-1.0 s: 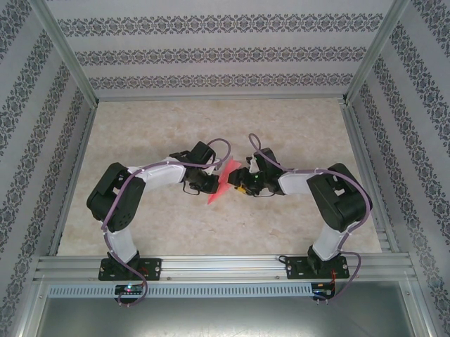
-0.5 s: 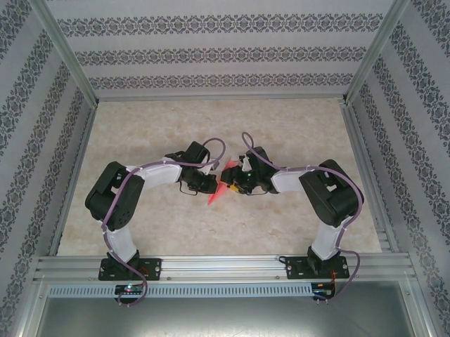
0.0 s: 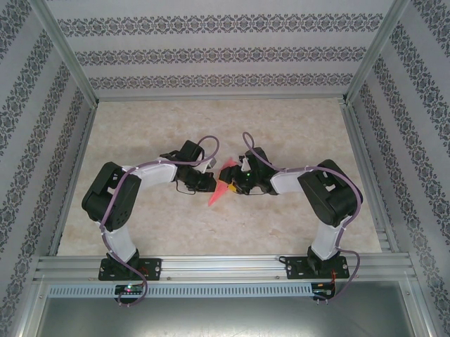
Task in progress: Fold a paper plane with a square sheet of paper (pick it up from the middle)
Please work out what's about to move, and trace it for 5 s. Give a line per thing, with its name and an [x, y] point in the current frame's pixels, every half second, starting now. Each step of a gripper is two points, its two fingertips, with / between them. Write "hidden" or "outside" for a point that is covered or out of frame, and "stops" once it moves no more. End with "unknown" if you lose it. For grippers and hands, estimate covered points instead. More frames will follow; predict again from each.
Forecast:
robot's left gripper: [217, 190]/[218, 190] [216, 191]/[217, 191] [215, 190]/[216, 189] [213, 190]/[218, 189] [208, 194]/[214, 193] [207, 196]/[213, 194] [206, 198]/[212, 197] [206, 198]/[212, 196] [199, 176]/[213, 175] [158, 156]/[182, 159] [140, 152]/[164, 153]
robot's right gripper: [217, 179]/[224, 185] [217, 182]/[223, 187] [217, 187]/[218, 188] [225, 182]/[225, 182] [232, 186]/[233, 186] [227, 186]/[231, 186] [224, 190]/[228, 190] [222, 190]/[226, 189] [227, 172]/[237, 172] [256, 158]/[274, 157] [283, 148]/[306, 147]

